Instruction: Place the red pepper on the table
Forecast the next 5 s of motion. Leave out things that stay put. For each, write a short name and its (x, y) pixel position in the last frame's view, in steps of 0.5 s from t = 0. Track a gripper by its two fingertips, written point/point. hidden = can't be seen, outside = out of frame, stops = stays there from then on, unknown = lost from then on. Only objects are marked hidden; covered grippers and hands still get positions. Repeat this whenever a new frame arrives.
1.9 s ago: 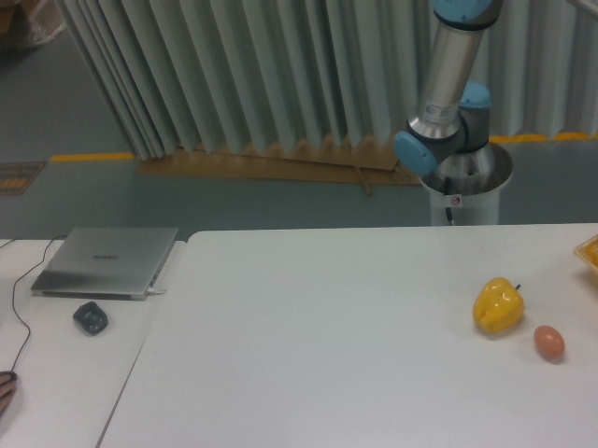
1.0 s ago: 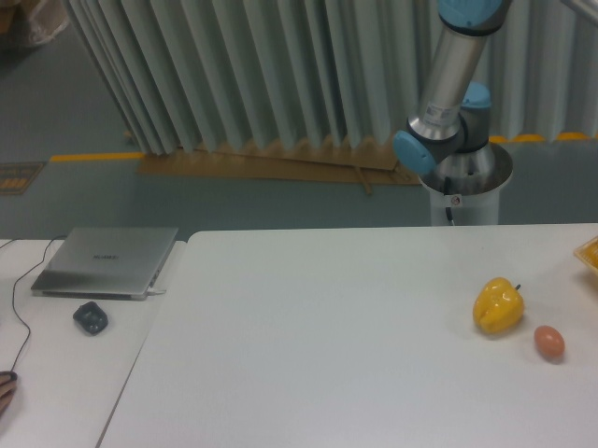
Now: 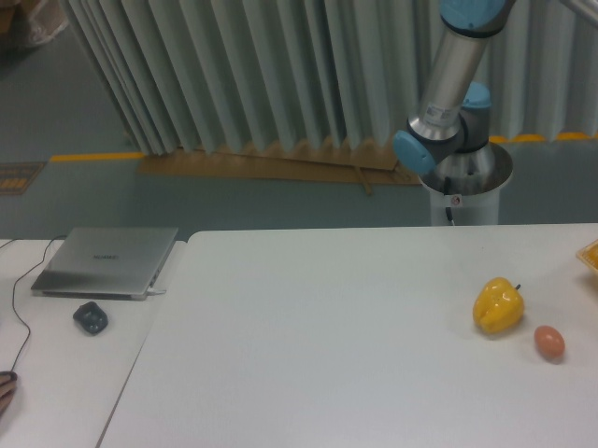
red bell pepper: hidden hidden hidden hidden (592, 235) (550, 256) (523, 288) (524, 317) (530, 339) (515, 350) (504, 351)
gripper: outside outside outside outside outside/(588, 232) (555, 275)/(540, 252) (524, 310)/(507, 288) (544, 340)/(526, 318) (544, 360)/(527, 338) (525, 373)/(512, 349) (512, 370)/(501, 346)

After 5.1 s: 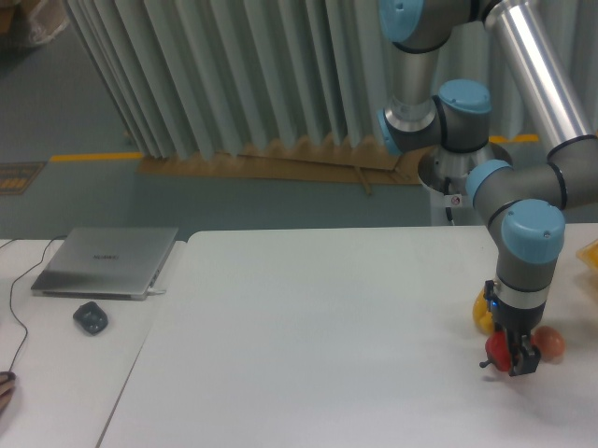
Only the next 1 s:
gripper: (513, 372)/(500, 342) (517, 377)/(497, 333) (520, 369)/(497, 327)

